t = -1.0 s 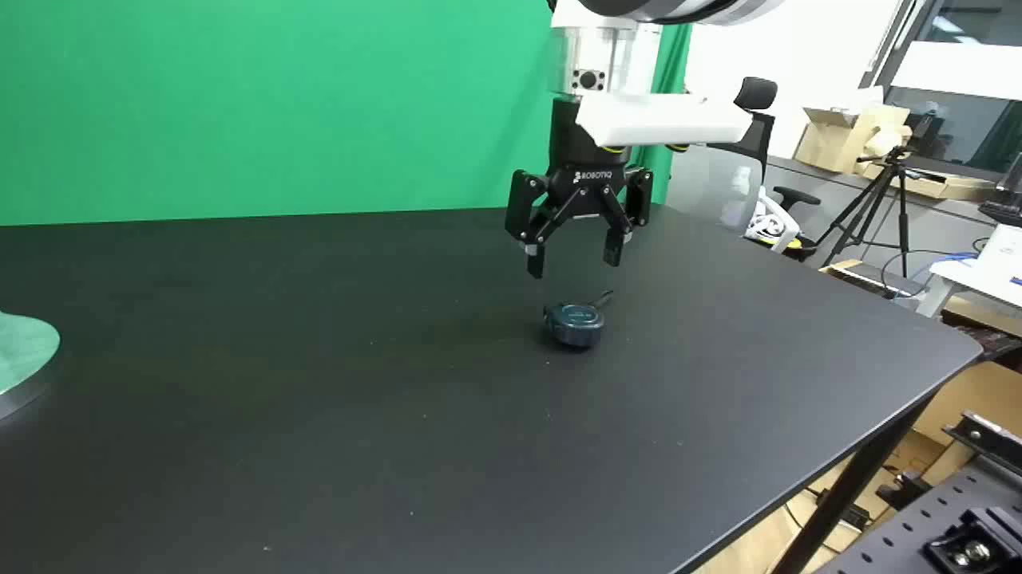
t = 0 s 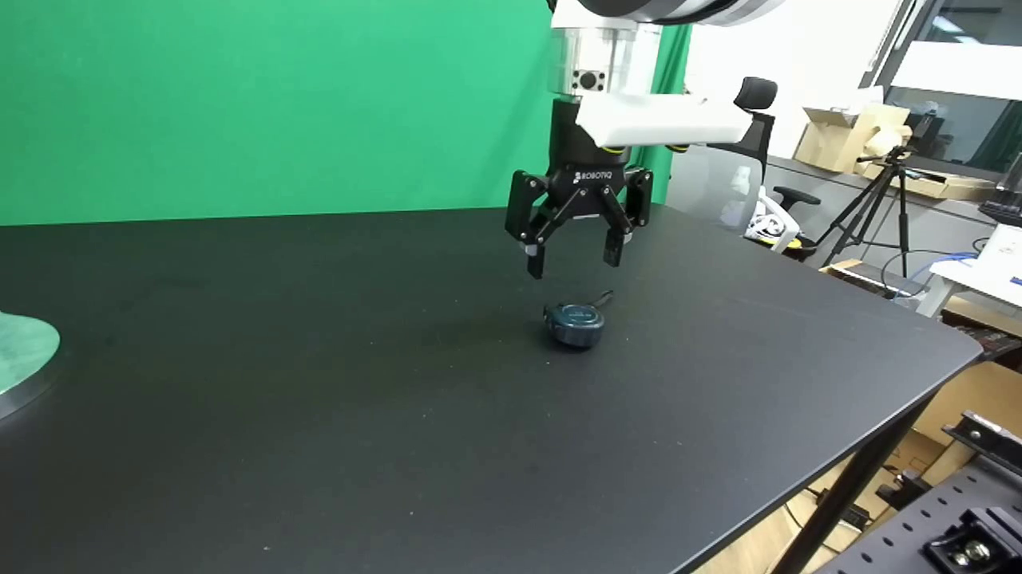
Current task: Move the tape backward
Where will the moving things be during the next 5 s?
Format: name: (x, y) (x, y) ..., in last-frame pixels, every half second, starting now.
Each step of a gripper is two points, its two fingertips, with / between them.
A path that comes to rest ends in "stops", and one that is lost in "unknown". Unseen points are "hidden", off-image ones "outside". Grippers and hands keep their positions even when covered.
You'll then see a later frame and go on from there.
dark blue round tape measure: (575, 325) (575, 325) (575, 325) (575, 325) (575, 325) (573, 324) (562, 313) (548, 295) (544, 275) (534, 278) (529, 282)
black two-finger gripper: (537, 276)/(612, 265) (536, 278)/(607, 262) (537, 289)/(606, 270) (543, 314)/(613, 295) (548, 332)/(611, 316) (549, 338)/(602, 327) (537, 328)/(588, 318) (525, 309)/(572, 297) (523, 290)/(567, 274) (514, 293)/(556, 276) (499, 289)/(545, 268)

